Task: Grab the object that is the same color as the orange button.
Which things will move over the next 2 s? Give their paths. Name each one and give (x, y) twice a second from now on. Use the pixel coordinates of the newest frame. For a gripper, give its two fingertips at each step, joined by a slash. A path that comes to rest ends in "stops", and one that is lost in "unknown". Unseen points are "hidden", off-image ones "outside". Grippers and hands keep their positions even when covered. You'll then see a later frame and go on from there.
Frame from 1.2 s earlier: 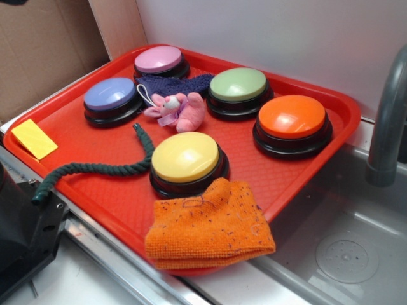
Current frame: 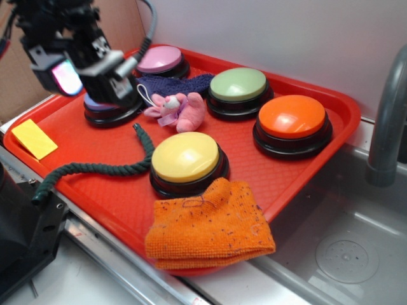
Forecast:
orange folded cloth: (209, 227) (209, 227) (209, 227) (208, 229) (195, 223)
robot's right gripper: (81, 97)/(122, 101) (133, 165)/(181, 168) (159, 219)/(209, 219) (172, 232)/(212, 233) (177, 226)/(196, 227)

